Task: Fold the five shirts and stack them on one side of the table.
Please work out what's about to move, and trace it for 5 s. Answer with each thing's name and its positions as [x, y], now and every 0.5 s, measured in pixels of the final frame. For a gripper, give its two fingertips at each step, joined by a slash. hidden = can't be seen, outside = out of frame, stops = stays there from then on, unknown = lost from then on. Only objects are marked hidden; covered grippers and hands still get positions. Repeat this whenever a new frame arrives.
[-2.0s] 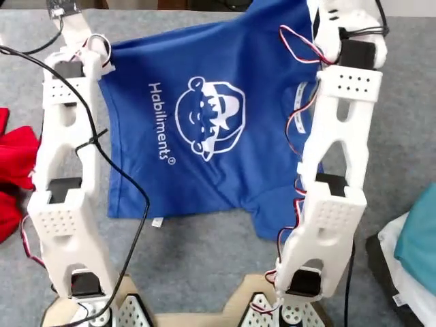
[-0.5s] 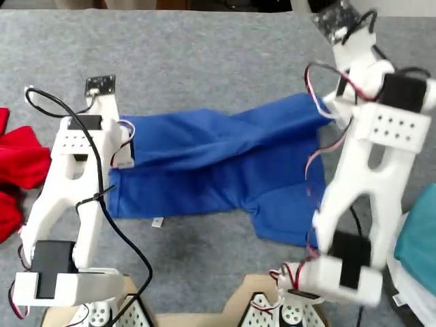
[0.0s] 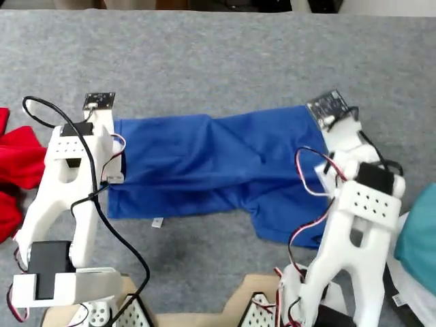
left gripper: [116, 183]/[113, 183] [121, 194]/[117, 194] [121, 204]/[117, 204] [121, 202]/[110, 202] [99, 166]/[81, 171] [107, 150]/[92, 155] [123, 140]/[112, 144] [99, 125]/[91, 129] [103, 122]/[90, 125] [113, 129]/[98, 132] [138, 156]/[121, 160]
right gripper: [330, 189]/[333, 187] [328, 207]/[331, 205] [333, 222]/[337, 220] [328, 228]/[337, 220] [324, 197]/[336, 187] [315, 161]/[327, 152] [305, 125]/[315, 118] [315, 112]/[324, 106] [320, 109]/[330, 102] [309, 134]/[317, 126] [285, 158]/[292, 150]

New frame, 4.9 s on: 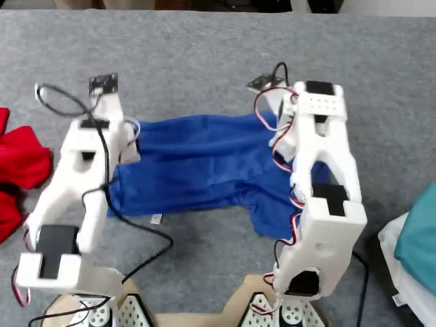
left gripper: [138, 155]/[121, 159] [137, 158]/[122, 162] [135, 161]/[123, 165] stops
right gripper: [285, 157]/[292, 149] [284, 165]/[290, 157] [282, 174]/[288, 166] [281, 182]/[286, 174] [282, 187]/[287, 180] [281, 194]/[287, 187] [278, 210]/[284, 203] [276, 220]/[281, 213] [278, 211]/[284, 205] [279, 219]/[285, 212] [282, 191]/[289, 184]

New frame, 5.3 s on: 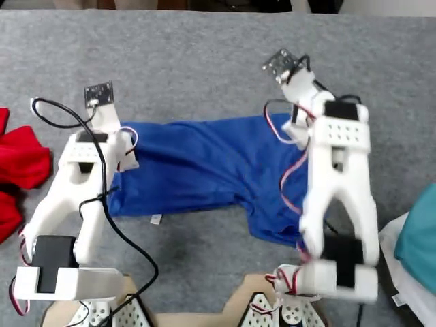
left gripper: [134, 164]/[123, 168] [148, 188]/[136, 189] [148, 176]/[134, 176] [143, 154]/[129, 156] [134, 136]/[119, 139] [114, 134]/[107, 136] [103, 119]/[97, 121] [112, 143]/[101, 146] [94, 149]/[79, 153] [95, 183]/[81, 187] [96, 186]/[81, 190]
right gripper: [294, 142]/[302, 136] [290, 128]/[297, 122] [297, 119]/[306, 114] [308, 113]/[318, 107] [312, 117]/[321, 111] [311, 131]/[319, 126] [326, 99]/[337, 92] [329, 119]/[339, 111] [287, 198]/[293, 188] [285, 226]/[287, 213] [284, 228]/[287, 214]

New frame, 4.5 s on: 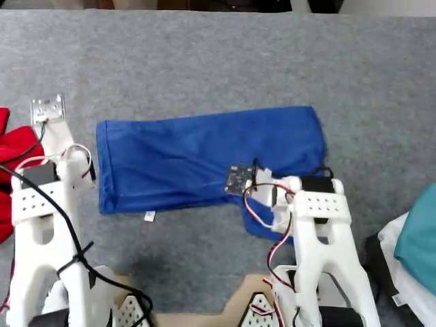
right gripper: [285, 226]/[287, 213] [284, 228]/[287, 214] [284, 230]/[286, 215] [281, 238]/[283, 223] [277, 249]/[280, 233] [278, 252]/[281, 237] [279, 254]/[281, 239] [279, 252]/[281, 240] [280, 249]/[281, 244] [281, 246]/[282, 242] [283, 236]/[283, 232]

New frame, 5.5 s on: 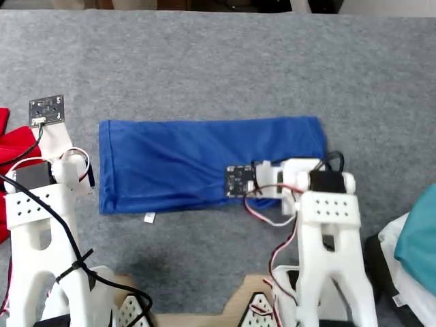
blue T-shirt: [214, 164] [211, 162] [211, 162] [211, 162] [211, 162] [211, 162] [211, 162] [211, 162] [211, 162] [210, 162] [186, 159]
left gripper: [94, 187]/[80, 191] [94, 187]/[80, 191] [93, 186]/[78, 191] [92, 185]/[77, 190] [118, 202]/[102, 204] [141, 214]/[124, 214] [130, 193]/[112, 194] [119, 169]/[99, 172] [117, 163]/[100, 166] [113, 163]/[104, 165] [87, 149]/[83, 150]
right gripper: [291, 199]/[291, 195] [282, 178]/[282, 174] [284, 183]/[285, 174] [286, 187]/[288, 174] [281, 178]/[285, 166] [277, 168]/[282, 158] [277, 167]/[283, 156] [280, 163]/[285, 153] [299, 156]/[306, 145] [311, 152]/[319, 142] [337, 149]/[346, 140]

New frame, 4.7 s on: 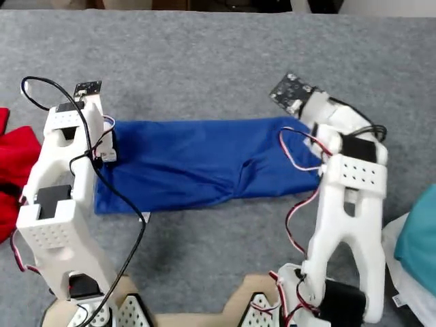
blue T-shirt: [208, 162] [170, 157] [197, 159] [217, 159] [227, 157] [235, 156] [241, 158] stops
left gripper: [110, 165]/[106, 166] [71, 139]/[67, 140] [157, 135]/[153, 135] [221, 139]/[217, 138] [256, 143]/[252, 143] [279, 148]/[273, 148] [275, 138]/[263, 138] [209, 93]/[192, 95] [170, 108]/[158, 111] [147, 116]/[138, 119] [147, 114]/[138, 118]
right gripper: [314, 151]/[322, 141] [352, 147]/[362, 139] [402, 148]/[412, 140] [423, 147]/[434, 140] [423, 147]/[434, 140] [423, 147]/[434, 140] [411, 146]/[422, 138] [351, 140]/[361, 131] [292, 132]/[300, 124] [263, 137]/[271, 129] [274, 151]/[280, 142]

